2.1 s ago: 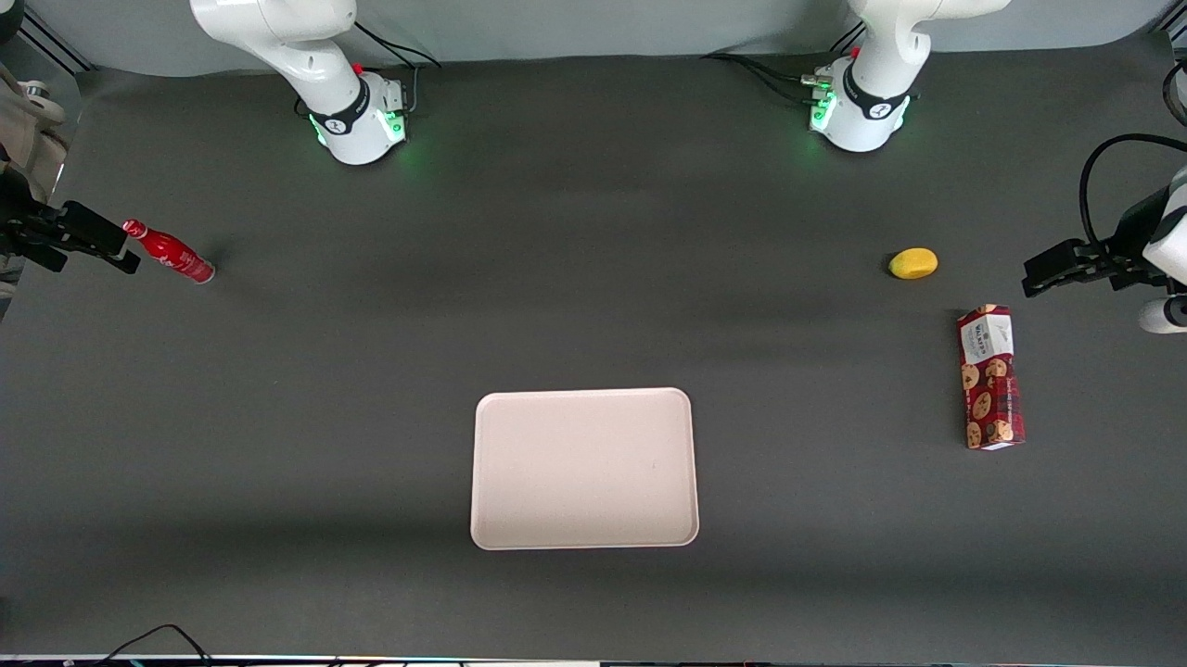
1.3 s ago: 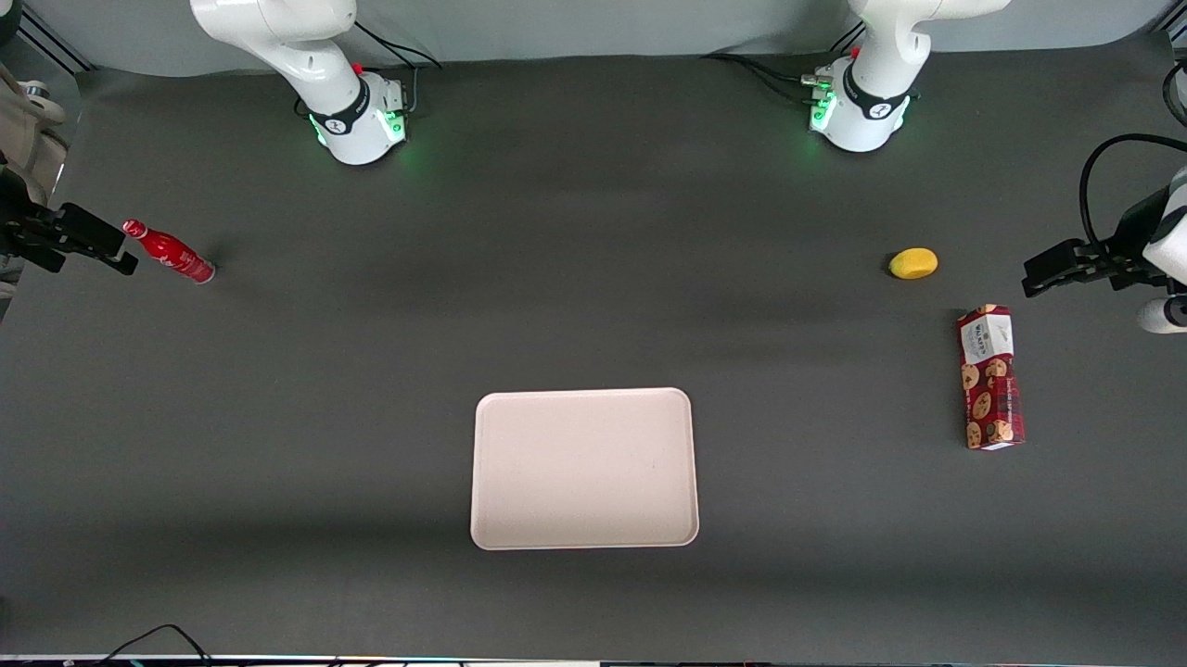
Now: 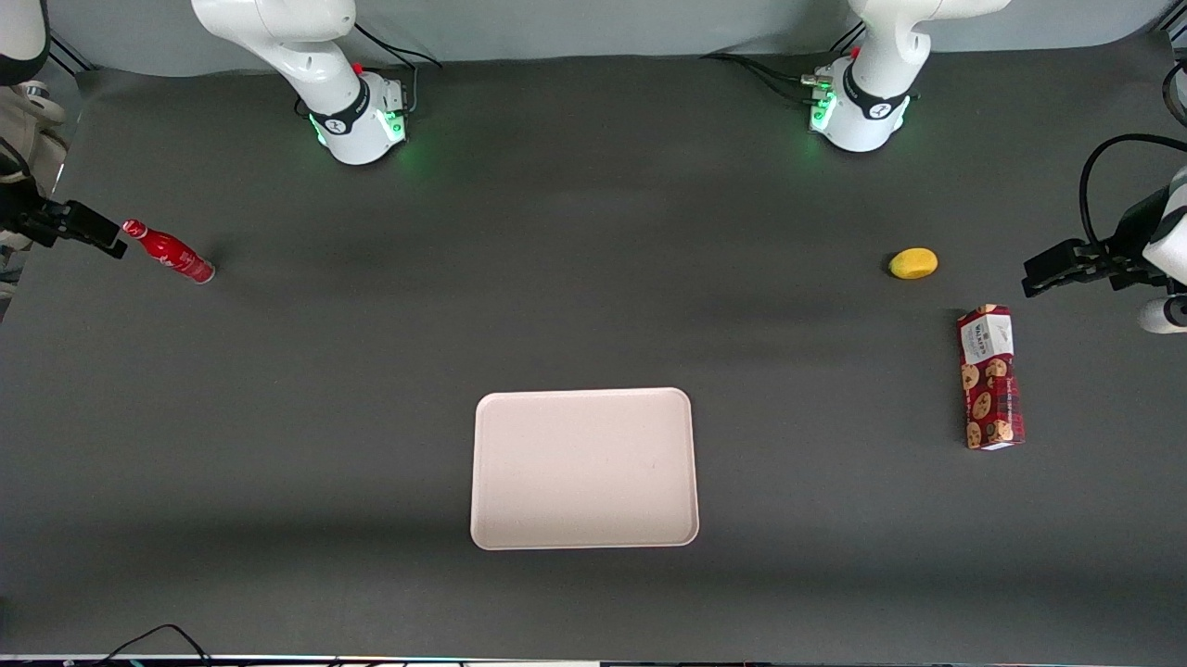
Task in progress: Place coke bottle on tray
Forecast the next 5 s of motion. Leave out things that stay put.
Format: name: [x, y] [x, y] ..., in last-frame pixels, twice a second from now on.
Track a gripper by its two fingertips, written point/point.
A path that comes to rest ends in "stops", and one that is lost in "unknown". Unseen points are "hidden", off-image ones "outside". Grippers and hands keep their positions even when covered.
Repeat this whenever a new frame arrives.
red coke bottle: [172, 252] [172, 252] [172, 252] [172, 252] [172, 252] [172, 252] [171, 252] [173, 251] [169, 247] [99, 234] [55, 232]
gripper: [58, 242]/[122, 252] [68, 210]/[114, 218] [105, 219]/[145, 228] [111, 222]/[151, 233] [112, 222]/[151, 234] [119, 222]/[158, 233] [131, 226]/[156, 234] [140, 229]/[152, 233] [140, 226]/[153, 229] [55, 218]/[73, 220] outside/[8, 197]

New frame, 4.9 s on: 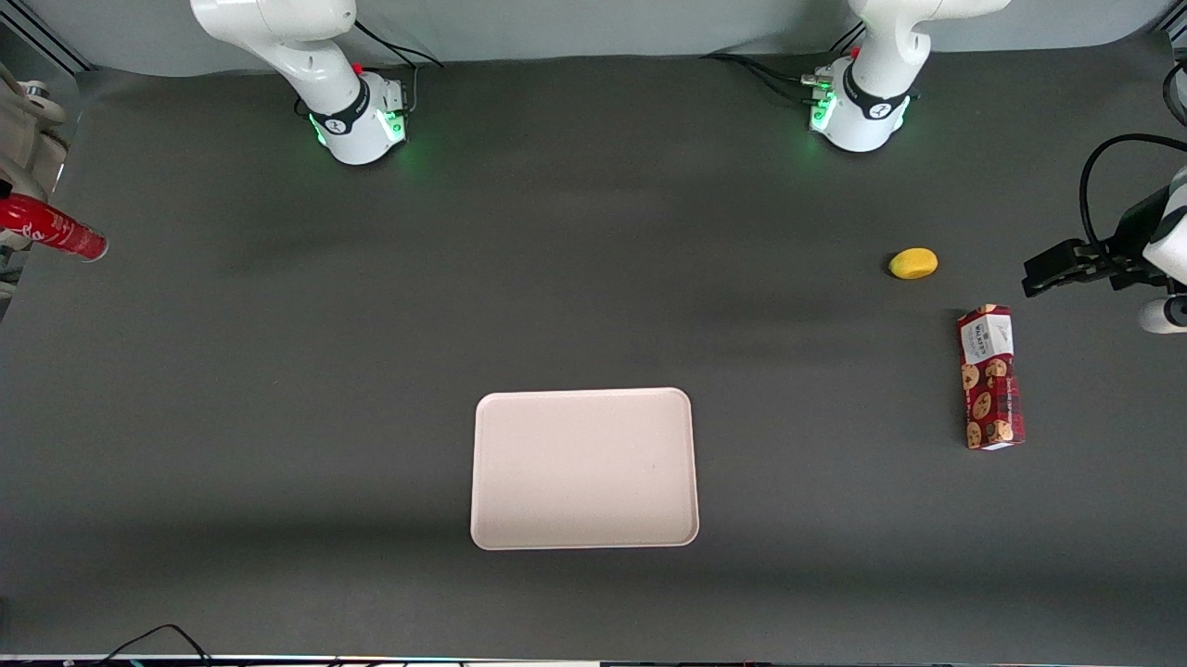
red coke bottle: [45, 224] [92, 257] [285, 311] [410, 387] [474, 442] [487, 454] [496, 462] stops
gripper: outside/[8, 194] [45, 227]/[66, 227] [241, 278]/[262, 280] [383, 362]/[402, 366] [449, 422]/[467, 426] [466, 436]/[484, 440] [473, 445]/[490, 449] [467, 445]/[497, 452] [454, 443]/[506, 454] [438, 440]/[495, 452] [317, 368]/[386, 375]

